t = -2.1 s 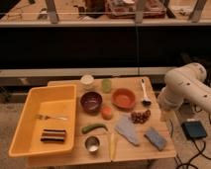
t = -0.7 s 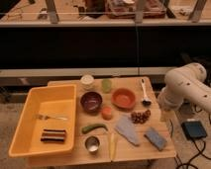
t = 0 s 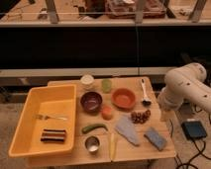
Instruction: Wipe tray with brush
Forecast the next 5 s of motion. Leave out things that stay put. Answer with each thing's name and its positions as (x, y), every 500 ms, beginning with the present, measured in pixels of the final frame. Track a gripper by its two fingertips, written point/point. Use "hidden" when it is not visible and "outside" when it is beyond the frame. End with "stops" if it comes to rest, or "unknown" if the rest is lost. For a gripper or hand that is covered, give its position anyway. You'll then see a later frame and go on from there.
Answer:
robot's right gripper: (162, 120)/(157, 101) (162, 120)/(157, 101) (164, 119)/(157, 100) (173, 117)/(157, 101) (175, 115)/(157, 101) (171, 99)/(152, 94) (168, 93)/(150, 91) (159, 91)/(141, 93) (145, 82)/(130, 87) (146, 80)/(132, 85) (148, 83)/(134, 86)

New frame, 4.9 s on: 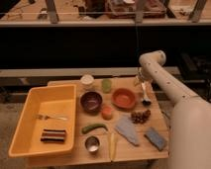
white dish brush with black bristles: (145, 94) (145, 94) (145, 94) (145, 94) (145, 94) (145, 94) (145, 94) (145, 94) (143, 94) (142, 89) (141, 83)
red-orange bowl: (124, 99) (124, 99) (124, 99) (124, 99) (122, 99) (119, 98) (121, 99) stops
robot's right gripper: (148, 83)/(134, 86) (149, 86)/(135, 88) (150, 87)/(136, 90) (149, 89)/(135, 92) (148, 92)/(134, 95) (149, 94)/(135, 96) (150, 94)/(136, 96) (148, 96)/(138, 98) (144, 97)/(141, 98) (145, 92)/(142, 93) (144, 84)/(141, 84)

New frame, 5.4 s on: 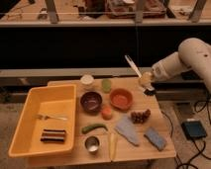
white dish brush with black bristles: (140, 78) (135, 78) (127, 78) (109, 77) (87, 76) (56, 85) (45, 91) (48, 93) (59, 93) (65, 97) (59, 98)
robot's right gripper: (143, 84)/(140, 85) (134, 86)/(131, 88) (134, 86)/(131, 88) (122, 82)/(120, 85) (95, 82)/(92, 86) (64, 90)/(61, 94) (51, 96)/(48, 100) (52, 96)/(49, 100) (64, 97)/(61, 100) (69, 100)/(65, 102) (63, 101)/(59, 104)

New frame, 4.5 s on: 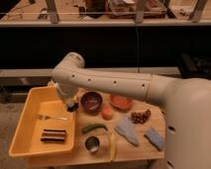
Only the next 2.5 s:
white dish brush with black bristles: (65, 97) (59, 98) (49, 105) (44, 115) (42, 122) (41, 124)
robot's right gripper: (69, 100)/(65, 102) (63, 101)/(59, 104) (50, 108)/(46, 110) (51, 117)/(47, 119) (45, 128)/(41, 131) (45, 128)/(41, 131)

